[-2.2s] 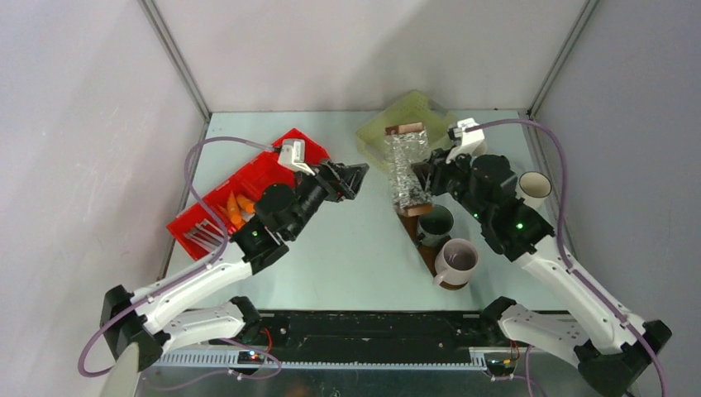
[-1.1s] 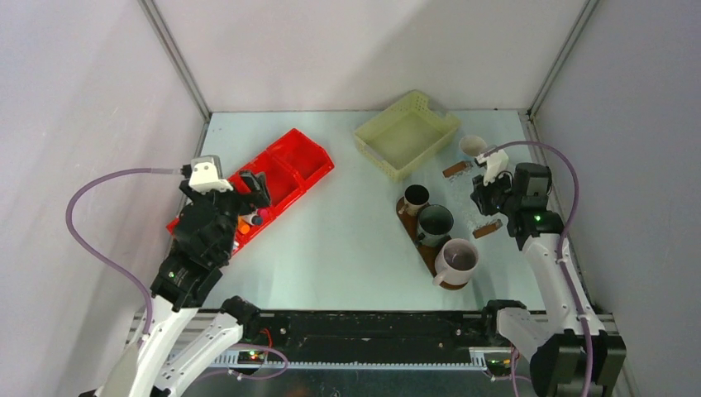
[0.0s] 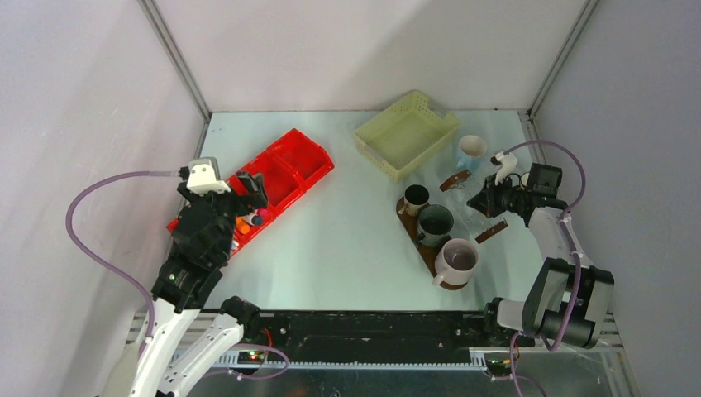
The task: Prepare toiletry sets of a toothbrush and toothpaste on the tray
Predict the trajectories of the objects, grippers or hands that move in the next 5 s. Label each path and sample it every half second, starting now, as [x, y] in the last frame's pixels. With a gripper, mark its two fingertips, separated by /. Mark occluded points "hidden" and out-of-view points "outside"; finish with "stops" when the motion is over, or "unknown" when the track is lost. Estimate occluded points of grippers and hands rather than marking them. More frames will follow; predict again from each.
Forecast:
clear textured holder with brown wooden ends: [473, 206] [471, 191] [447, 183] [413, 201] [407, 202] [401, 202] [392, 199] [385, 199] [381, 197] stops
robot's left gripper: [223, 179]/[260, 173] [248, 172]/[283, 172] [292, 160]/[323, 176] [346, 154]/[372, 184] [364, 160]/[386, 189] [377, 171]/[385, 182] [364, 166]/[374, 177] [355, 173]/[366, 182] stops
robot's right gripper: [469, 201]/[469, 201] [471, 184]/[472, 184] [448, 176]/[448, 176] [410, 196]/[410, 196] [403, 199]/[403, 199] [397, 200]/[397, 200] [394, 201]/[402, 189] [380, 213]/[404, 180] [374, 213]/[397, 181] [377, 217]/[398, 185] [380, 213]/[397, 187]

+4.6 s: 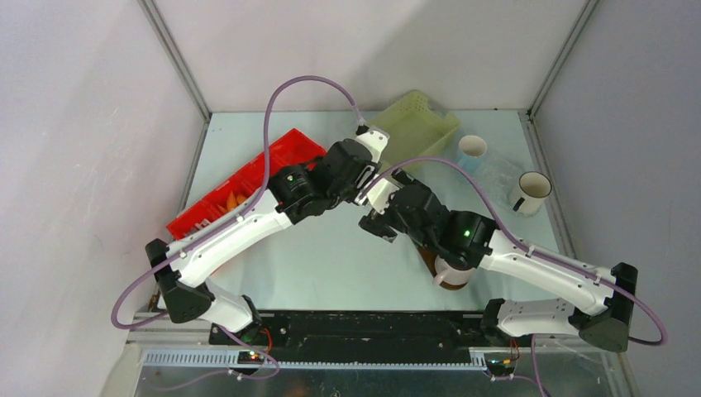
clear textured holder with brown wooden ends: [379, 196] [379, 196] [399, 198] [428, 198] [476, 200] [475, 213] [473, 213] [472, 214] [471, 218] stops
robot's left gripper: [353, 177]/[365, 185] [352, 177]/[365, 184] [328, 156]/[361, 172] [273, 144]/[312, 151] [251, 156]/[290, 159] [241, 164]/[280, 166] stops
robot's right gripper: [378, 216]/[399, 184] [381, 213]/[397, 187] [389, 211]/[404, 183] [432, 204]/[452, 181] [471, 210]/[497, 196] [466, 224]/[490, 212] [463, 222]/[486, 211] [462, 223]/[485, 212] [461, 226]/[485, 214] [465, 218]/[491, 206] [477, 204]/[495, 201]

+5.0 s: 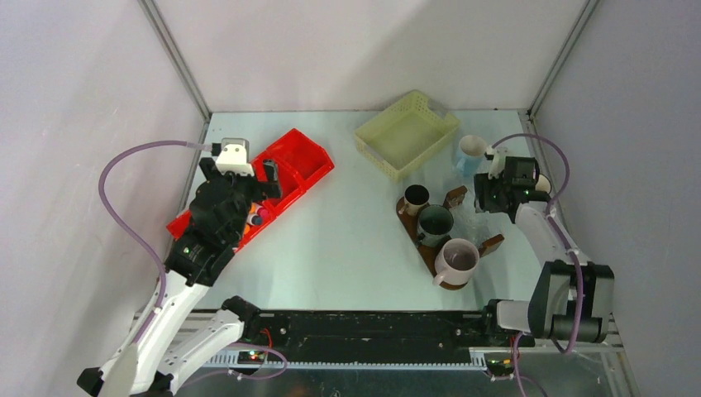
robot's left gripper: [236, 163]/[275, 164] [236, 163]/[275, 165] [236, 163]/[275, 164] [236, 163]/[275, 164] [235, 163]/[274, 164] [238, 169]/[274, 165] [223, 196]/[255, 183] [223, 216]/[245, 202] [228, 223]/[241, 215] [228, 220]/[237, 215] [224, 213]/[233, 207]
robot's right gripper: [476, 203]/[495, 201] [474, 206]/[489, 205] [468, 212]/[482, 212] [469, 214]/[479, 216] [477, 201]/[501, 205] [503, 184]/[543, 194] [505, 201]/[545, 210] [505, 205]/[544, 214] [504, 205]/[543, 214] stops

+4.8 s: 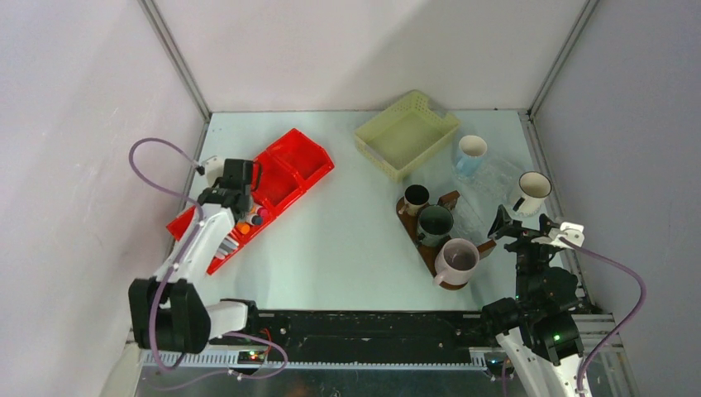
orange toothpaste tube: hidden hidden [231, 175] [269, 159] [323, 149] [357, 147] [366, 150] [372, 153] [378, 154] [401, 152] [459, 142]
robot's left gripper: [225, 216]/[234, 210] [221, 204]/[229, 198] [222, 189]/[230, 183] [255, 168]/[262, 164] [304, 160]/[308, 159] [332, 161]/[334, 160] [344, 165]/[345, 163] [351, 166]/[352, 164] [353, 168]/[354, 166] [334, 171]/[340, 167] [261, 168]/[289, 163]
robot's right gripper: [501, 205]/[540, 213] [484, 200]/[523, 200] [434, 194]/[464, 183] [382, 188]/[400, 179] [367, 164]/[377, 162] [370, 150]/[375, 150] [382, 138]/[383, 137] [384, 134]/[383, 134] [387, 134]/[387, 134] [409, 129]/[409, 129] [469, 112]/[469, 112]

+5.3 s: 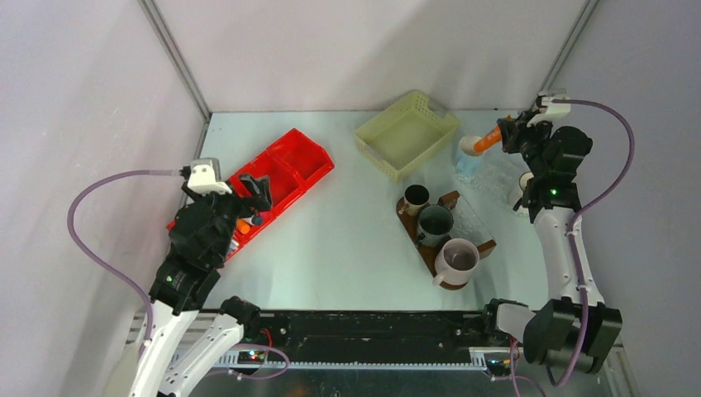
orange toothpaste tube: [493, 136] [512, 148] [509, 149] [505, 152] [502, 158] [498, 164] stops
robot's left gripper: [231, 180]/[267, 175] [219, 192]/[256, 187] [214, 192]/[251, 185] [214, 191]/[250, 184] [215, 191]/[252, 184] [215, 190]/[252, 183] [216, 190]/[253, 184] [216, 190]/[253, 184] [215, 190]/[252, 184] [217, 197]/[252, 186] [225, 213]/[252, 193]
robot's right gripper: [502, 119]/[502, 119] [520, 130]/[520, 130] [512, 129]/[513, 129] [510, 132]/[510, 132] [506, 139]/[507, 139] [500, 147]/[500, 147] [497, 149]/[498, 148] [492, 151]/[503, 146] [495, 140]/[525, 129] [513, 112]/[548, 112] [491, 117]/[522, 115]

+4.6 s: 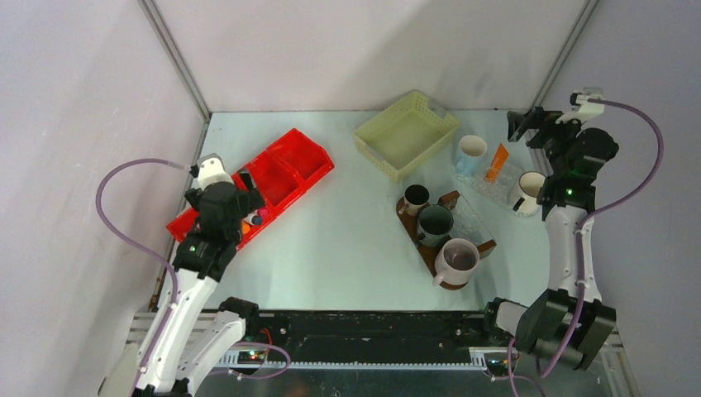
orange toothpaste tube: hidden hidden [245, 204] [243, 203] [241, 189] [257, 167] [309, 145] [357, 154] [377, 162] stops
robot's left gripper: [218, 200]/[251, 186] [227, 214]/[251, 193] [237, 212]/[253, 196] [240, 210]/[247, 204] [232, 202]/[239, 196] [250, 181]/[259, 177] [297, 162]/[306, 164] [346, 171]/[355, 177] [365, 174]/[373, 182] [366, 173]/[375, 180] [362, 169]/[374, 179]
robot's right gripper: [511, 111]/[545, 112] [488, 116]/[519, 115] [487, 115]/[521, 116] [486, 120]/[523, 121] [481, 121]/[517, 122] [452, 122]/[485, 113] [420, 136]/[441, 124] [405, 134]/[418, 126] [391, 132]/[399, 130] [382, 133]/[387, 133] [387, 131]/[387, 131]

